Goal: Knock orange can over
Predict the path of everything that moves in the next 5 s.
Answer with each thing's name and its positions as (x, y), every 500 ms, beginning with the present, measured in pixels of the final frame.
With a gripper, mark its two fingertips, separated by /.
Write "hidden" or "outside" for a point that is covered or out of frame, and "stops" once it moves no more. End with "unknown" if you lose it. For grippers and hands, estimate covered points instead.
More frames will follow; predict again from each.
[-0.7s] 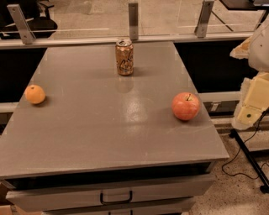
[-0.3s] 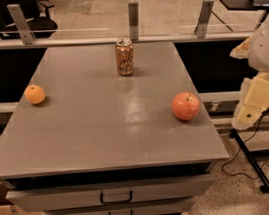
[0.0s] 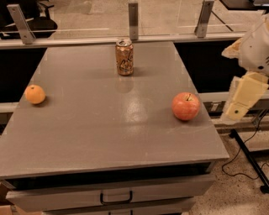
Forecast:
orange soda can: (125, 58) (125, 58) (125, 58) (125, 58) (125, 58) (125, 58) (125, 58) (121, 58) (111, 72) (104, 86) (106, 86)
robot gripper: (227, 121)/(224, 53) (191, 97)/(195, 40) (171, 86)/(178, 35) (158, 80)/(169, 34) (145, 75)/(159, 33) (134, 73)/(149, 38) (126, 71)/(139, 41) (118, 74)/(128, 42) (110, 72)/(114, 38) (111, 68)/(112, 31) (127, 60)/(135, 24)

